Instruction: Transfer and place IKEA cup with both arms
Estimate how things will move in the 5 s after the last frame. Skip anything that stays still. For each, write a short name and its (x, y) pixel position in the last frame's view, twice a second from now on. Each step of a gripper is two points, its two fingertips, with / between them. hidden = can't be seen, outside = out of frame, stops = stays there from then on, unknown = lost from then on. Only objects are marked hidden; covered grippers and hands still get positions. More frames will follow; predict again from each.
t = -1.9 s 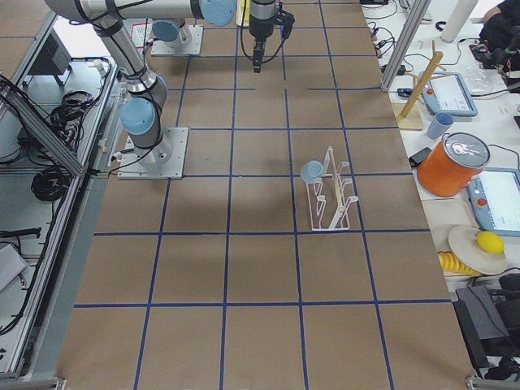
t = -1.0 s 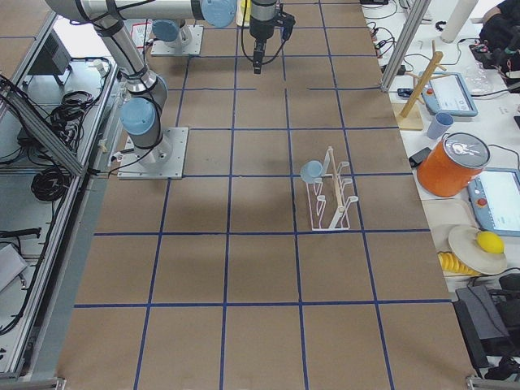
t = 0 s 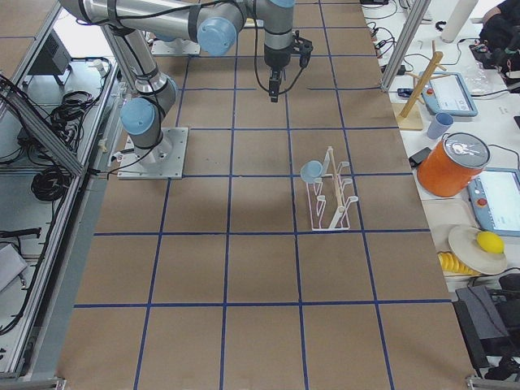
robot's right gripper: (279, 83)/(275, 102) (288, 113)/(289, 134) (301, 132)/(305, 155) (306, 142)/(311, 165) (308, 150)/(314, 173) (309, 153)/(315, 176) stops

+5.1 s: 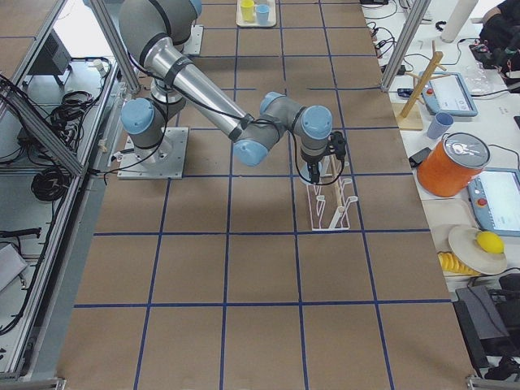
light blue cup: (311, 171) (311, 169) (311, 165) (307, 149) (302, 132) (298, 114) (298, 56) hidden hidden hidden hidden
robot's right gripper: (309, 156)/(313, 178) (310, 159)/(313, 175) (310, 157)/(313, 173) (306, 141)/(308, 158) (298, 130)/(301, 147) (298, 98)/(302, 114) (300, 42)/(302, 60) outside/(294, 18) outside outside outside

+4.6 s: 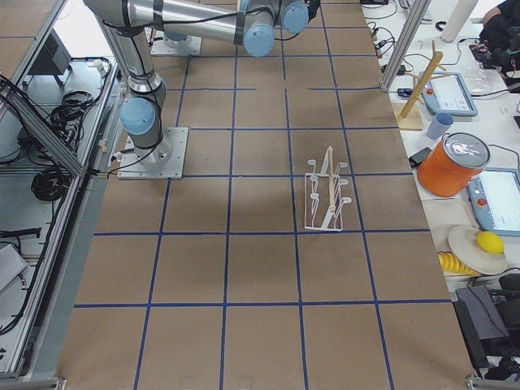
robot's right gripper: outside outside outside outside outside outside outside outside/(286, 4) (301, 25)/(284, 43) (288, 48)/(274, 64) (278, 52)/(271, 67)

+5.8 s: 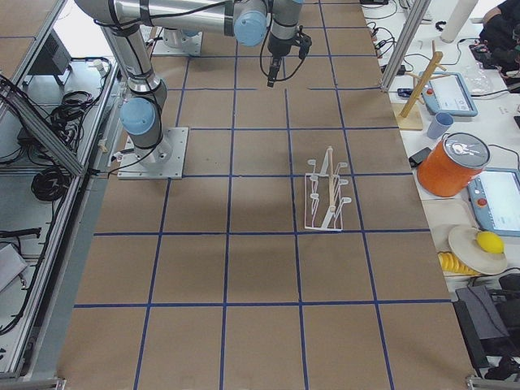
robot's left gripper: outside/(269, 0) (268, 3)/(268, 4) outside outside outside outside outside stops
robot's right gripper: (274, 69)/(270, 85) (276, 69)/(272, 86) (275, 67)/(271, 84) (274, 62)/(269, 79) (271, 59)/(267, 76) stops

